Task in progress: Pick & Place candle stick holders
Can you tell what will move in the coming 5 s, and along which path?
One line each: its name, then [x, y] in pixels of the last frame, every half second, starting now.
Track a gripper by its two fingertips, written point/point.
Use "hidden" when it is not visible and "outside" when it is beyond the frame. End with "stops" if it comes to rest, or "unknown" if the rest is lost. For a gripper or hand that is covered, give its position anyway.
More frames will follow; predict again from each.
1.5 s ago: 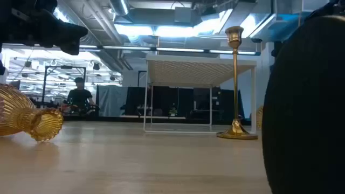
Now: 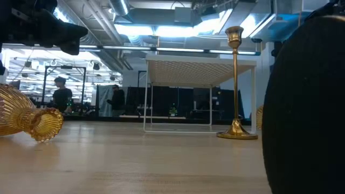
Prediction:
robot's left gripper: [87, 32]/[87, 32] [87, 32]/[87, 32] [90, 28]/[90, 27] [91, 8]/[91, 8] [108, 43]/[108, 43] [126, 51]/[126, 50] [142, 22]/[142, 22] outside [141, 28]/[141, 27] [143, 39]/[143, 39] [142, 54]/[142, 54]
robot's right gripper: [272, 53]/[272, 53] [272, 53]/[272, 53] [272, 53]/[272, 53] [272, 53]/[272, 53] [272, 53]/[272, 53] [272, 53]/[272, 53] [272, 53]/[272, 53] [270, 28]/[270, 28] outside outside outside

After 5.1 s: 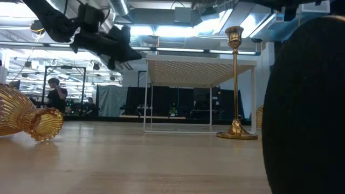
robot's left gripper: [141, 59]/[141, 59] [156, 79]/[156, 79] [145, 81]/[145, 81] [147, 83]/[147, 83] [148, 82]/[148, 82] [149, 81]/[149, 81] [157, 92]/[157, 92] [151, 82]/[151, 82] [156, 59]/[156, 59] [154, 37]/[154, 37] outside
robot's right gripper: outside [247, 20]/[247, 20] [248, 30]/[248, 30] [249, 32]/[249, 32] [249, 33]/[249, 33] [248, 34]/[248, 34] [248, 35]/[248, 35] [252, 48]/[252, 48] [248, 43]/[248, 43] [245, 27]/[245, 27] outside

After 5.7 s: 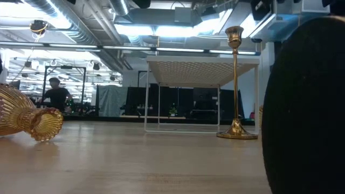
robot's right gripper: outside outside [282, 31]/[282, 31] [290, 68]/[288, 70] [285, 89]/[281, 91] [285, 95]/[281, 96] [277, 100]/[273, 101] [277, 115]/[273, 116] [281, 112]/[275, 116] [284, 108]/[277, 114] [282, 108]/[274, 115]

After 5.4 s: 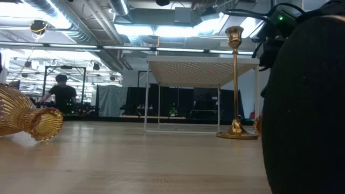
amber ribbed glass candle holder: [271, 122] [272, 122] [273, 123] [272, 123] [270, 123] [267, 123] [282, 64] hidden hidden hidden hidden
robot's right gripper: [292, 100]/[281, 109] [277, 103]/[273, 115] [294, 91]/[286, 106] [294, 105]/[288, 118] [293, 110]/[287, 122] [292, 115]/[291, 117] [314, 90]/[312, 93] outside outside outside outside

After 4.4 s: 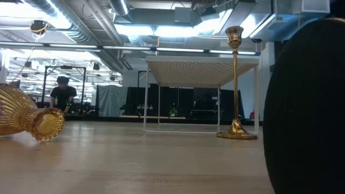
amber ribbed glass candle holder: hidden hidden hidden hidden hidden hidden hidden [187, 12] [172, 38] [173, 35] [173, 39]
robot's left gripper: outside outside outside outside outside outside outside [182, 4]/[182, 3] [167, 23]/[168, 23] [168, 18]/[168, 17] [167, 24]/[168, 23]

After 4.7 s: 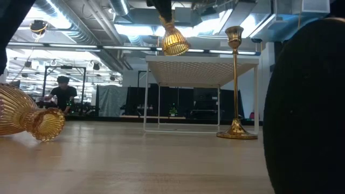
amber ribbed glass candle holder: [173, 37] [173, 40] [173, 44] [169, 44] [167, 44] [171, 45] stops
robot's left gripper: [168, 22]/[168, 21] [167, 25]/[168, 24] [170, 34]/[170, 33] [168, 35]/[169, 34] [170, 35]/[170, 34] [174, 34]/[174, 33] [174, 32]/[176, 29] [178, 5]/outside outside outside outside

